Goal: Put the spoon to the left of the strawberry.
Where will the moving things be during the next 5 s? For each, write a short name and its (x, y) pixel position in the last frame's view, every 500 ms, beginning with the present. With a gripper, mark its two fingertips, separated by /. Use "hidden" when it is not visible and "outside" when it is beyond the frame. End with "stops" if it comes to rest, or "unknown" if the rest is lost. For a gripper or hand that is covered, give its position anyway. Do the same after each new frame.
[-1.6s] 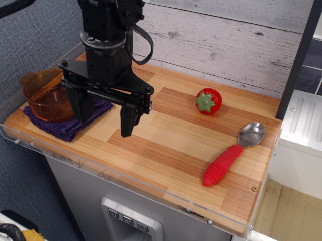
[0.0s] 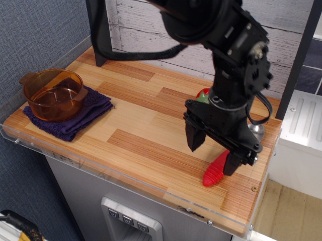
spoon with red handle: (233, 154) (233, 154) (233, 155) (227, 151) (212, 139) (185, 118) (160, 89) (156, 64) (155, 65) (159, 76) (162, 84)
black robot gripper: (194, 150)/(227, 174) (203, 157)/(234, 182) (211, 162)/(234, 181) (206, 156)/(221, 171) (188, 140)/(199, 156) (162, 116)/(165, 130) (140, 86)/(138, 97) (140, 61)/(138, 72) (140, 63)/(138, 72) (144, 74)/(142, 83) (147, 83)/(145, 91)

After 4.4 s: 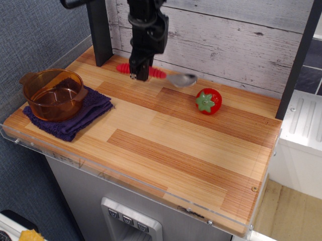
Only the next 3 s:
spoon with red handle: (157, 74) (163, 83) (156, 86) stops
black robot gripper: (142, 72)/(140, 80) (148, 82)/(146, 90) (141, 86)/(138, 95) (141, 66)/(134, 85) (120, 48)/(117, 69) (83, 68)/(94, 87) (60, 80)/(80, 98)

